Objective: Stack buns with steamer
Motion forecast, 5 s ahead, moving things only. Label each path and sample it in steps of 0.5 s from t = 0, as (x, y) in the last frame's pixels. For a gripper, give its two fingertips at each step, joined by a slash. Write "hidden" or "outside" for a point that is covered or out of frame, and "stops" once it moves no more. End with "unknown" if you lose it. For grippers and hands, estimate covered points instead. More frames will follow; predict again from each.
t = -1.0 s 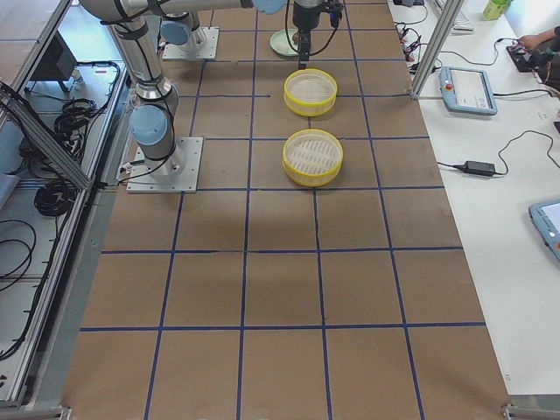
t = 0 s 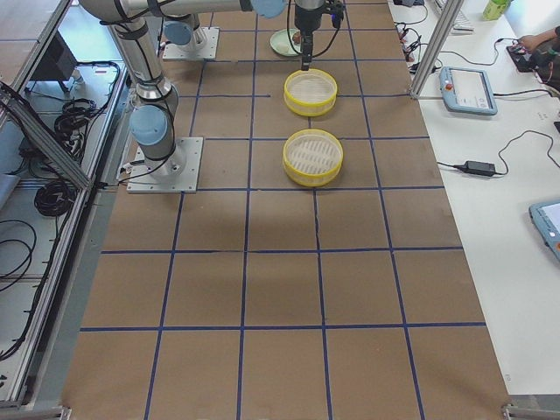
yellow steamer basket: (312, 157) (312, 157) (312, 157) (312, 157) (312, 157) (312, 158) (311, 158) (315, 146) (322, 125) (328, 106) (322, 96)
white bun: (290, 42) hidden hidden hidden (290, 42) (294, 50) (301, 63) hidden hidden hidden hidden
left gripper: outside outside (291, 32)/(300, 34) (287, 39)/(297, 39) (285, 44)/(295, 43) (295, 47)/(301, 48) (303, 60)/(307, 58) (306, 59)/(309, 55) (306, 48)/(309, 44) (306, 38)/(309, 34) (302, 37)/(306, 36)
right gripper: (304, 71)/(305, 66) (315, 98)/(316, 94) (326, 131)/(327, 126) (323, 157)/(324, 151) (319, 180)/(321, 174) (315, 184)/(317, 178) (314, 183)/(316, 178) (316, 169)/(318, 165) (321, 147)/(322, 144) (324, 126)/(325, 123) (317, 114)/(318, 111)

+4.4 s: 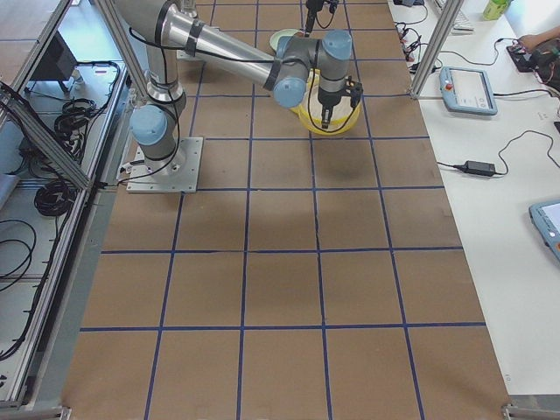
yellow steamer basket: (329, 107) (323, 97) (316, 87) (311, 79) stops
left gripper: (306, 38)/(309, 34) (302, 37)/(306, 35) (298, 36)/(303, 37) (295, 38)/(301, 40) (298, 49)/(303, 48) (301, 59)/(305, 57) (304, 57)/(308, 54) (307, 40)/(311, 37) outside outside outside
right gripper: (325, 128)/(326, 124) (317, 116)/(319, 112) (310, 104)/(312, 100) (304, 95)/(306, 91) (304, 96)/(306, 92) (304, 98)/(306, 93) (305, 96)/(306, 91) (307, 89)/(308, 84) (301, 70)/(302, 66) (297, 59)/(298, 54) (299, 63)/(300, 59)

